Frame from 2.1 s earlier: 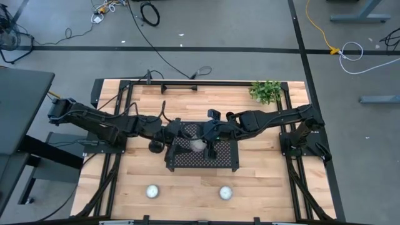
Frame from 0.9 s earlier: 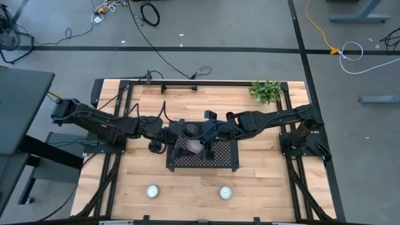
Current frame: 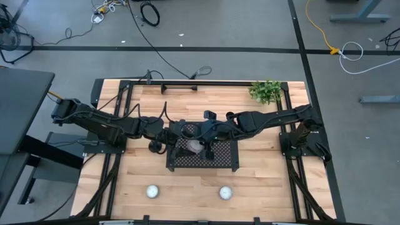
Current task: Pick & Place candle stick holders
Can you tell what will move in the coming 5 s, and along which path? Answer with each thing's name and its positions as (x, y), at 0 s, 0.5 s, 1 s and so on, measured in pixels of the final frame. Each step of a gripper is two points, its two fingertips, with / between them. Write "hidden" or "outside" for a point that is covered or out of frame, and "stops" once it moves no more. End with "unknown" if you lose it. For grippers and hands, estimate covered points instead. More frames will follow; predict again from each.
white candle in glass cup: (195, 146) (196, 144) (186, 147) (177, 150) (173, 147) (170, 144) (170, 147) (171, 156) (175, 157) stops
robot's left gripper: (199, 140)/(197, 152) (199, 140)/(196, 153) (188, 142)/(186, 156) (178, 147)/(178, 161) (169, 148)/(171, 162) (169, 138)/(174, 150) (171, 140)/(176, 152) (172, 152)/(175, 165) (177, 151)/(182, 163) (177, 152)/(183, 165) (178, 151)/(183, 166)
robot's right gripper: (194, 139)/(194, 138) (197, 137)/(198, 131) (200, 137)/(201, 131) (209, 137)/(209, 131) (218, 132)/(218, 127) (223, 126)/(224, 120) stops

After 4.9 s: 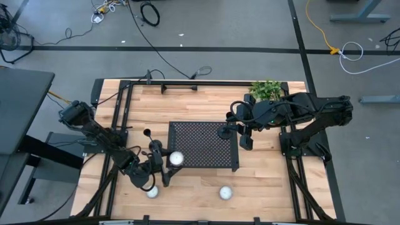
robot's left gripper: (178, 152)/(183, 167) (178, 150)/(184, 166) (172, 146)/(177, 163) (154, 159)/(157, 178) (148, 160)/(151, 177) (152, 162)/(154, 177) (153, 153)/(157, 165) (149, 145)/(156, 155) (147, 133)/(155, 143) (150, 132)/(155, 137) (152, 134)/(153, 134)
robot's right gripper: (225, 127)/(226, 121) (225, 127)/(226, 121) (225, 127)/(226, 121) (226, 127)/(227, 121) (226, 127)/(227, 121) (227, 127)/(227, 121) (229, 126)/(230, 120) (235, 123)/(236, 117) stops

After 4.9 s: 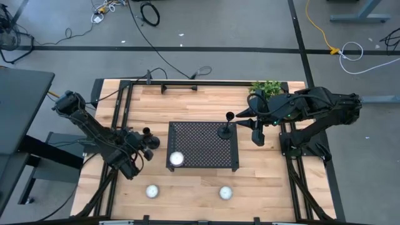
black candlestick holder: (151, 139) (149, 134) (150, 132) (160, 133) (176, 134) (183, 131) (184, 131) (185, 131) (185, 130) stops
robot's left gripper: (152, 134)/(153, 134) (152, 130)/(152, 130) (151, 130)/(151, 130) (161, 130)/(161, 130) (181, 132)/(180, 133) (186, 128)/(186, 129) (188, 128)/(187, 129) (188, 126)/(188, 127) stops
robot's right gripper: (235, 122)/(236, 117) (234, 122)/(235, 117) (221, 124)/(221, 118) (199, 126)/(199, 120) (188, 125)/(188, 119) (187, 127)/(187, 121) (180, 133)/(179, 126) (185, 132)/(185, 126) (181, 135)/(181, 129) (182, 132)/(182, 131) (184, 128)/(184, 128)

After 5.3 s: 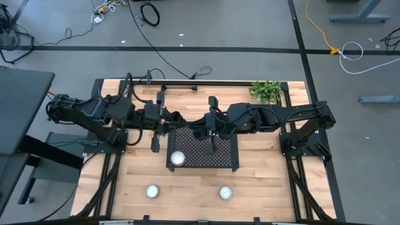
black candlestick holder: (190, 126) (199, 116) (221, 128) (245, 146) (248, 146) (239, 144) (232, 147) (229, 144) (227, 142) stops
robot's left gripper: (186, 122)/(186, 125) (180, 122)/(180, 124) (178, 118)/(178, 121) stops
robot's right gripper: (188, 125)/(188, 125) (196, 117)/(196, 117) (220, 128)/(220, 128) (241, 144)/(241, 144) (245, 143)/(245, 143) (236, 143)/(236, 142) (227, 147)/(227, 147) (226, 143)/(226, 143) (223, 141)/(223, 141) stops

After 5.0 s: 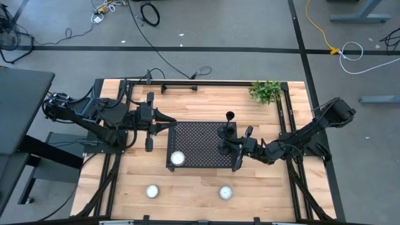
robot's right gripper: (223, 141)/(224, 139) (224, 142)/(225, 140) (223, 144)/(226, 138) (224, 146)/(229, 135) (239, 157)/(243, 145) (242, 189)/(238, 177) (240, 205)/(237, 194) (232, 209)/(233, 200) (232, 201)/(233, 196) (233, 197)/(234, 192) (229, 191)/(231, 187)

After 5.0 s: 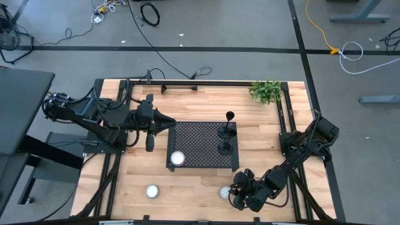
white candle in glass cup: (226, 193) (228, 195) (229, 198) (228, 203) (221, 203) (213, 186) (205, 165) (199, 143) (197, 133) stops
robot's left gripper: (176, 121)/(176, 123) (176, 121)/(176, 123) (176, 121)/(176, 124) (176, 121)/(176, 124) (176, 121)/(176, 124) (176, 121)/(176, 124) (175, 121)/(175, 124) (173, 123)/(172, 126) (179, 123)/(179, 126) (181, 119)/(181, 133) (190, 121)/(190, 137)
robot's right gripper: (229, 191)/(231, 187) (230, 190)/(232, 188) (231, 191)/(231, 191) (229, 195)/(229, 195) (222, 194)/(222, 194) (212, 183)/(212, 183) (205, 157)/(205, 157) (198, 132)/(198, 132) (196, 123)/(196, 123) stops

